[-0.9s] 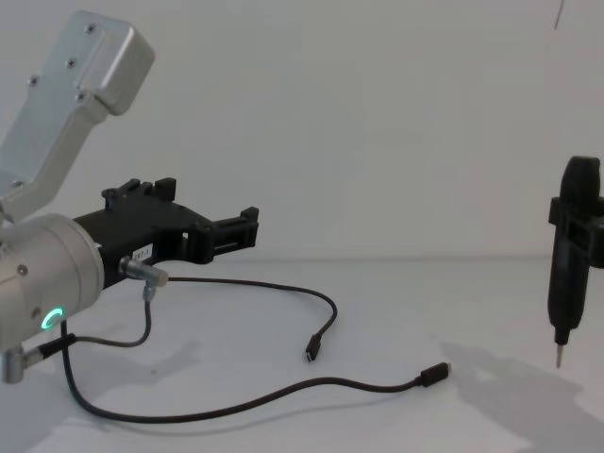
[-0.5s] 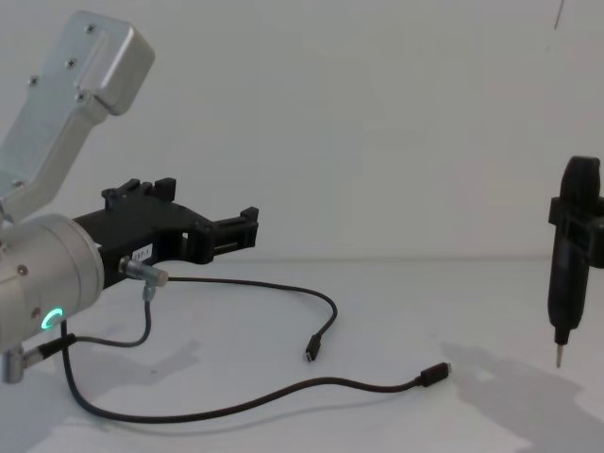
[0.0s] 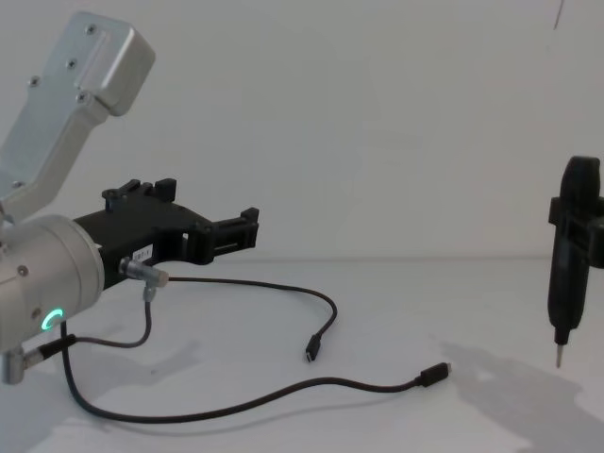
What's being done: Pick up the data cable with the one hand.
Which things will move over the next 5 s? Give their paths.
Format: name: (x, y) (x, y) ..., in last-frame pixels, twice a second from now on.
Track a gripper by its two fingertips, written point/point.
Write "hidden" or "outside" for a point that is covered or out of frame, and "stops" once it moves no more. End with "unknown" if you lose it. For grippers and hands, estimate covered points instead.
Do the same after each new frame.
black voltage tester pen: (572, 252) (572, 252) (572, 252) (572, 252) (572, 252) (572, 252) (572, 252) (572, 252) (572, 252) (570, 244) (567, 229)
left gripper: (253, 226)/(170, 191) (257, 226)/(174, 190) (276, 260)/(204, 219) (296, 293)/(234, 248) (315, 326)/(262, 278) (334, 360)/(280, 314) (351, 388)/(296, 345) (355, 397)/(308, 362) (347, 394)/(317, 371) (340, 386)/(323, 372) (335, 374)/(328, 366)
right gripper: (553, 211)/(577, 208) (553, 211)/(577, 208) (553, 211)/(577, 208) (553, 211)/(577, 208) (553, 211)/(577, 208) (553, 211)/(577, 208) (553, 211)/(577, 208) (553, 211)/(577, 208) (553, 211)/(577, 208) (552, 203)/(575, 199) (550, 188)/(573, 186)

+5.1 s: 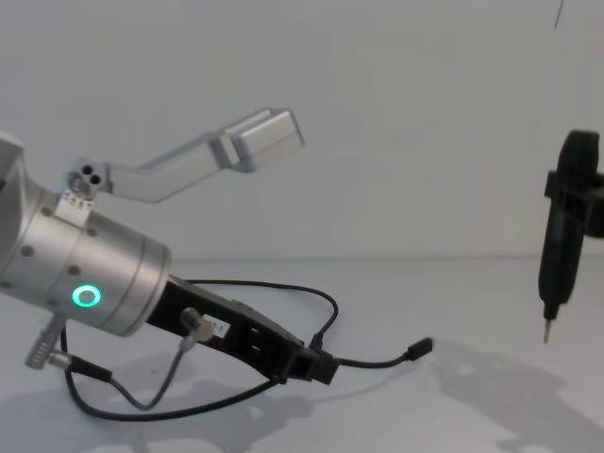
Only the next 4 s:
black data cable: (228, 356) (220, 337) (216, 329) stops
black voltage tester pen: (566, 226) (543, 174) (504, 143) (466, 135) (451, 145) (450, 159) (451, 166) (452, 170) (450, 173)
left gripper: (334, 372)/(328, 365) (308, 337)/(303, 331) (295, 322)/(292, 315) (291, 317)/(287, 311) stops
right gripper: (549, 185)/(573, 183) (528, 129)/(552, 130) (492, 97)/(515, 101) (455, 89)/(477, 93) (439, 99)/(461, 103) (437, 116)/(459, 119) (439, 124)/(461, 126) (440, 128)/(461, 130) (438, 131)/(460, 133)

